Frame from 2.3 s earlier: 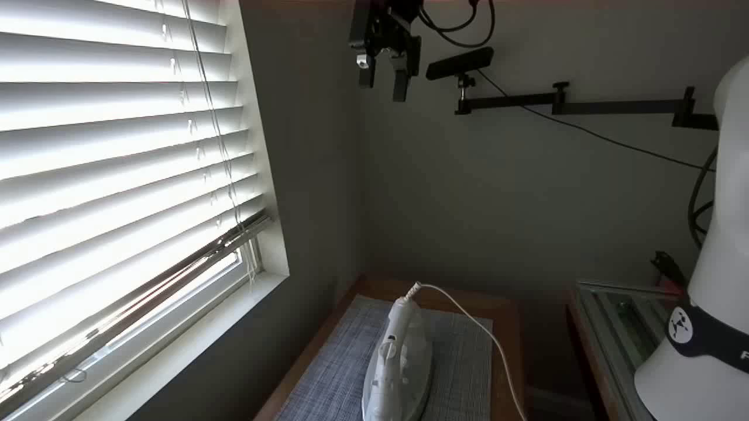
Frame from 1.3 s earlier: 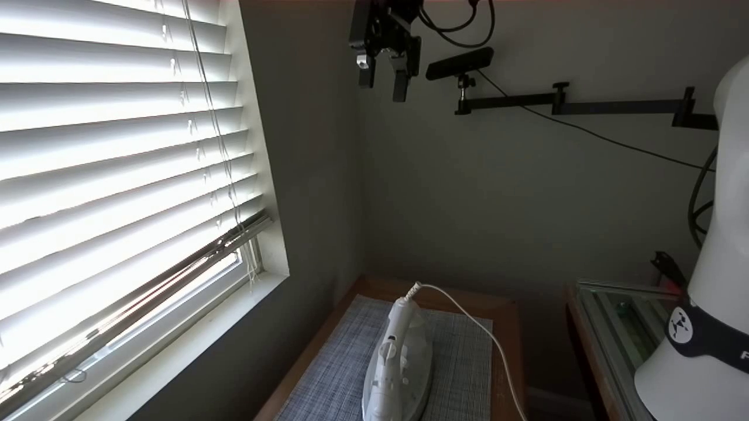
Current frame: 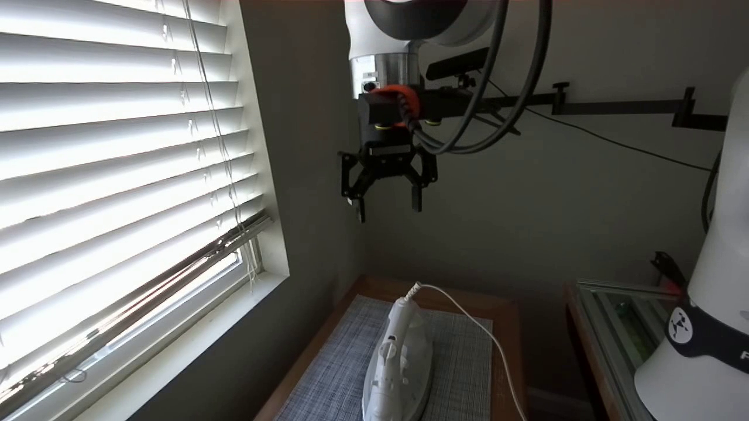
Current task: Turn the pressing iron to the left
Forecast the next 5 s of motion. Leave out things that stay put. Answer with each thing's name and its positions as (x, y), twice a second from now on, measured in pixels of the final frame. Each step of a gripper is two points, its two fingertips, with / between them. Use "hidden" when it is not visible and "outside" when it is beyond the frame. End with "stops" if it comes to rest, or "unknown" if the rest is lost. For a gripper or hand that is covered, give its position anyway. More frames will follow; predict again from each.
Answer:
gripper: (414, 209)/(363, 219) (416, 216)/(364, 227) (424, 260)/(364, 268) (419, 294)/(361, 297) (433, 313)/(378, 317) (437, 323)/(384, 326) (431, 331)/(384, 332) (426, 328)/(376, 325) (414, 335)/(387, 334) (416, 336)/(384, 334) (425, 335)/(374, 334)

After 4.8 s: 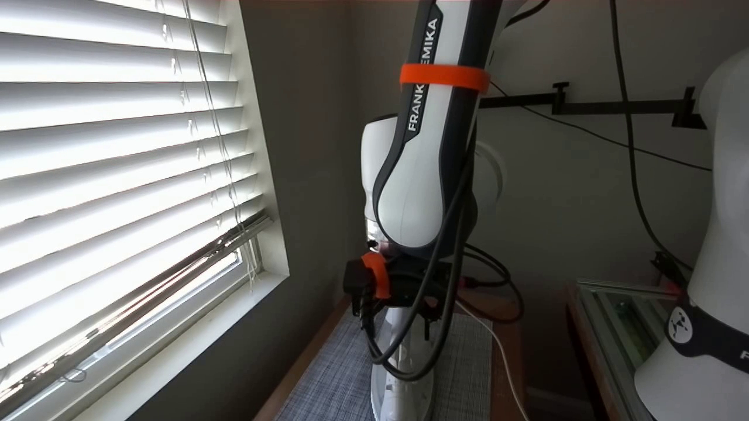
gripper: (423, 336)/(376, 333) (424, 340)/(382, 339) (430, 342)/(381, 343) (415, 350)/(392, 351) (405, 354)/(400, 354) (404, 353)/(399, 354) (400, 350)/(395, 352) (403, 340)/(399, 342) (401, 337)/(396, 339) (411, 347)/(406, 349) (407, 346)/(403, 349)

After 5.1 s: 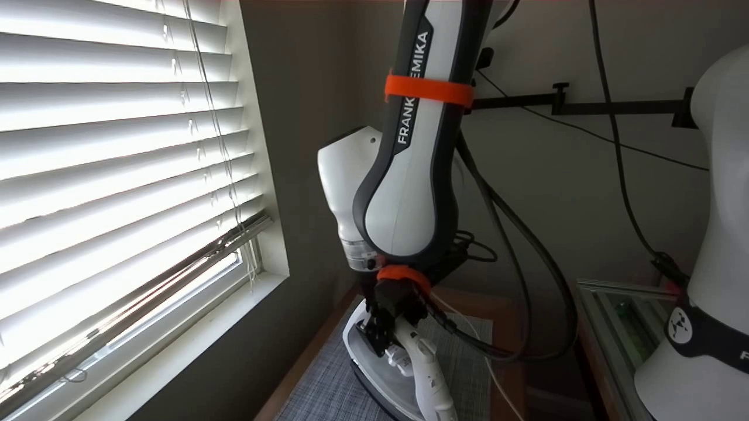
gripper: (406, 346)/(403, 349) (404, 342)/(401, 346) (404, 341)/(402, 345) (405, 349)/(404, 353) (403, 342)/(396, 361) (399, 322)/(382, 362) (406, 313)/(383, 355) (415, 303)/(384, 341) (409, 312)/(390, 331) (420, 329)/(419, 329) (429, 334)/(429, 334)

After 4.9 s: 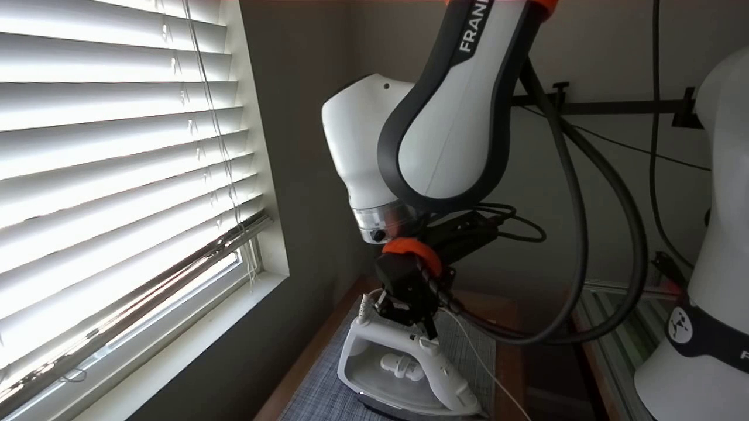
gripper: (429, 333)/(428, 333) (432, 341)/(432, 342) (423, 345)/(422, 345) (421, 344)/(421, 345) (415, 344)/(414, 345) (411, 344)/(411, 344) (410, 343)/(410, 344) (410, 340)/(410, 340) (402, 321)/(401, 321) (412, 296)/(389, 309) (410, 254)/(378, 286)

